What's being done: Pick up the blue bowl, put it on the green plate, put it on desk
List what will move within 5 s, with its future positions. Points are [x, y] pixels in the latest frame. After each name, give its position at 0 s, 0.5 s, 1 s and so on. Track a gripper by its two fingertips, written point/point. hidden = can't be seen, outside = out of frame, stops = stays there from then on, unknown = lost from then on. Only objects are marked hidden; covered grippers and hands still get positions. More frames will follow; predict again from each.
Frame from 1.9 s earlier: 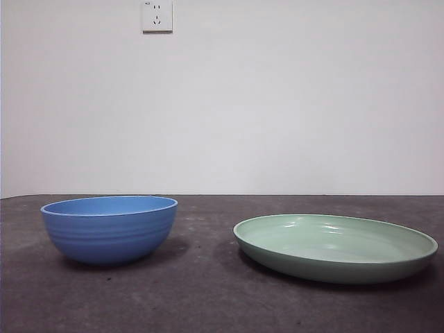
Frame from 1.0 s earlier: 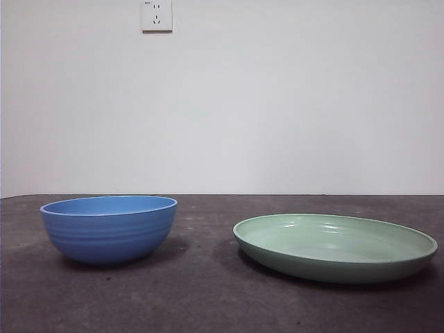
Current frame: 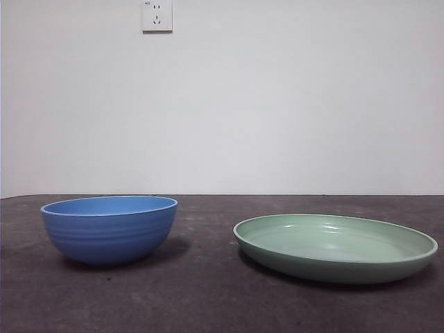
blue bowl: [109, 230] [109, 230] [109, 230] [109, 230] [109, 230] [109, 230] [109, 230] [109, 230] [144, 184] [239, 128] [318, 157]
left gripper: outside outside outside outside outside [42, 80]/[2, 116] [79, 166]/[19, 203] [82, 223]/[40, 246] [100, 192]/[92, 198] [195, 141]/[189, 145] [269, 164]/[263, 168]

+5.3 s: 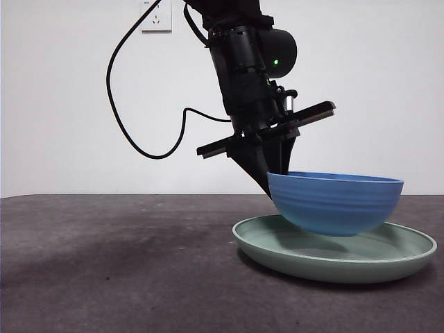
blue bowl: [335, 204] [336, 223] [331, 225] stops
left gripper: [282, 200]/[275, 203] [284, 216]/[276, 219] [307, 176]/[253, 192] outside outside outside outside outside outside outside outside
right gripper: outside outside outside outside outside outside outside outside [427, 186]/[443, 200] [407, 219]/[443, 232] [402, 245]/[428, 250]

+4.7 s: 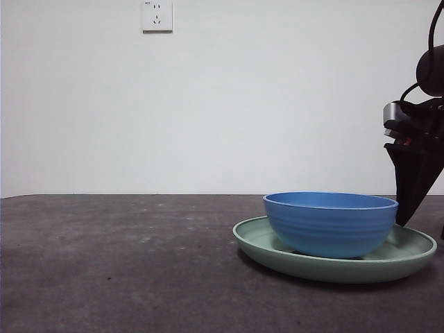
blue bowl: [331, 225] [329, 225] [257, 203] [203, 205] [189, 228] stops
green plate: [335, 248] [334, 248] [256, 228] [200, 230] [187, 254] stops
right gripper: [401, 225]/[443, 239] [401, 252]/[420, 254] [326, 225]/[340, 226] [272, 221]/[288, 224] [265, 218]/[294, 230] [273, 190]/[305, 208] outside outside outside outside outside

